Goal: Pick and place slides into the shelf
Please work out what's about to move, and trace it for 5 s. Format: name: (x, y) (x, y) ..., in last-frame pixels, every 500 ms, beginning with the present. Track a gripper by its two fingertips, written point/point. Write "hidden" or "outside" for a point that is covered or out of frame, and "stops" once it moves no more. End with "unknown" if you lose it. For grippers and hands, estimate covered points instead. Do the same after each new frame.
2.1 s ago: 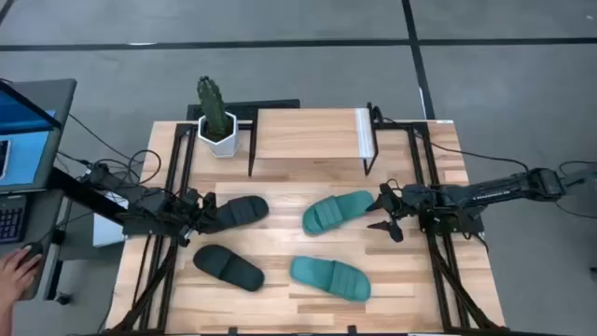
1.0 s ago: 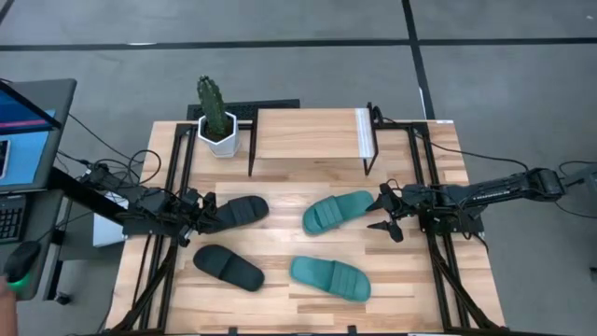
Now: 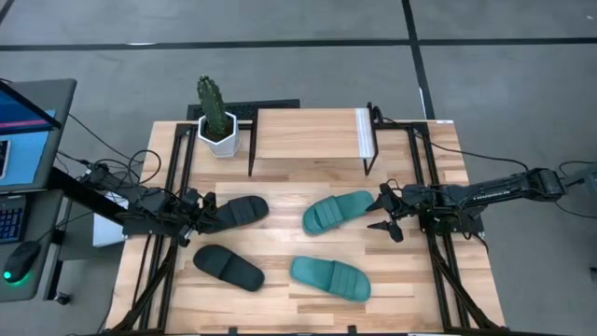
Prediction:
robot's left gripper: (226, 227)/(226, 227) (226, 227)/(226, 227) (226, 227)/(226, 227) (226, 227)/(226, 227) (226, 227)/(226, 227) (226, 227)/(226, 227) (226, 227)/(226, 227) (227, 225)/(227, 225) (228, 188)/(228, 189) (225, 183)/(225, 183) (229, 205)/(229, 205)

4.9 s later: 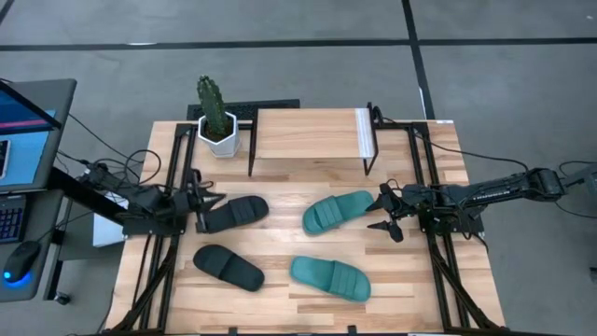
robot's left gripper: (227, 196)/(227, 196) (232, 224)/(232, 225) (252, 210)/(252, 210) (242, 188)/(242, 188) (240, 196)/(240, 196) (242, 209)/(242, 209) (244, 205)/(244, 205) (252, 218)/(252, 219) (248, 206)/(249, 207) (245, 171)/(245, 171) (225, 196)/(225, 196)

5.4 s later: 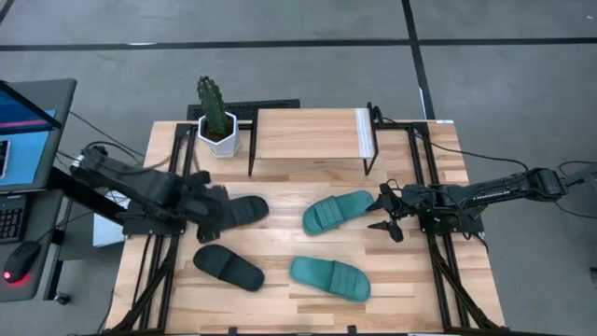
robot's left gripper: (220, 210)/(220, 210) (223, 215)/(223, 215) (232, 217)/(232, 217) (227, 217)/(227, 217) (224, 221)/(224, 222) (223, 209)/(225, 215) (219, 218)/(222, 223) (216, 216)/(218, 221) (210, 219)/(213, 224) (204, 218)/(207, 224) (204, 213)/(207, 218)

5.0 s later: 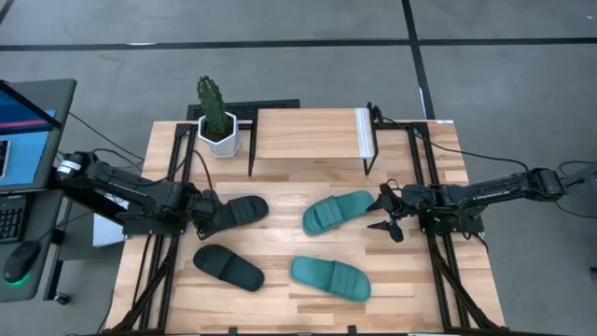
black slide sandal: (234, 214) (234, 214) (234, 214) (235, 214) (236, 215) (237, 215) (241, 215) (248, 214) (255, 212) (267, 204) (284, 191)
robot's left gripper: (204, 213)/(207, 218) (204, 215)/(206, 221) (203, 214)/(206, 220) (201, 214)/(204, 220) (204, 214)/(206, 219) (207, 215)/(207, 215) (216, 213)/(216, 213) (220, 212)/(220, 212) (224, 211)/(224, 211) (239, 211)/(239, 211) (260, 203)/(260, 203)

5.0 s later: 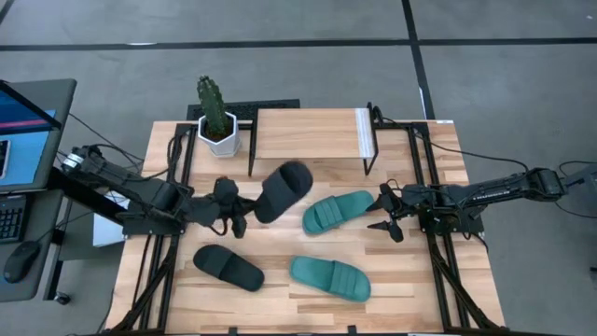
black slide sandal: (284, 191) (281, 168) (278, 145) (278, 138) (277, 134) (280, 139) (282, 143) stops
robot's left gripper: (260, 203)/(260, 203) (263, 174)/(263, 174) (263, 171)/(263, 171) (268, 163)/(268, 163) (259, 163)/(259, 163) (259, 160)/(259, 160) (259, 156)/(261, 156) (263, 154)/(264, 154) (282, 133)/(282, 133) (307, 141)/(307, 141) (293, 142)/(293, 142)

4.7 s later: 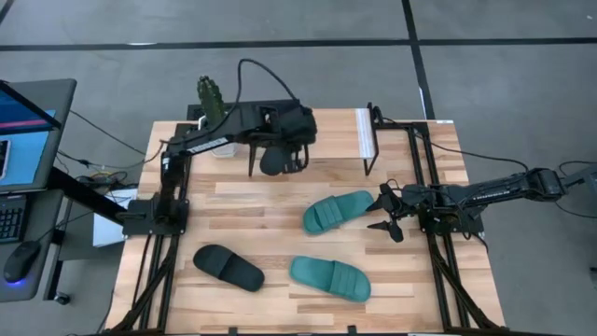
black slide sandal: (284, 145) (284, 145) (282, 144) (280, 142) (277, 140) (274, 138) (271, 137) stops
robot's left gripper: (299, 141)/(299, 141) (301, 149)/(301, 149) (304, 154)/(304, 154) (300, 142)/(300, 142) (287, 127)/(287, 127) (305, 133)/(305, 133) (286, 127)/(286, 127) (278, 121)/(278, 121) (284, 113)/(284, 113) (261, 130)/(261, 130) (246, 158)/(246, 158)

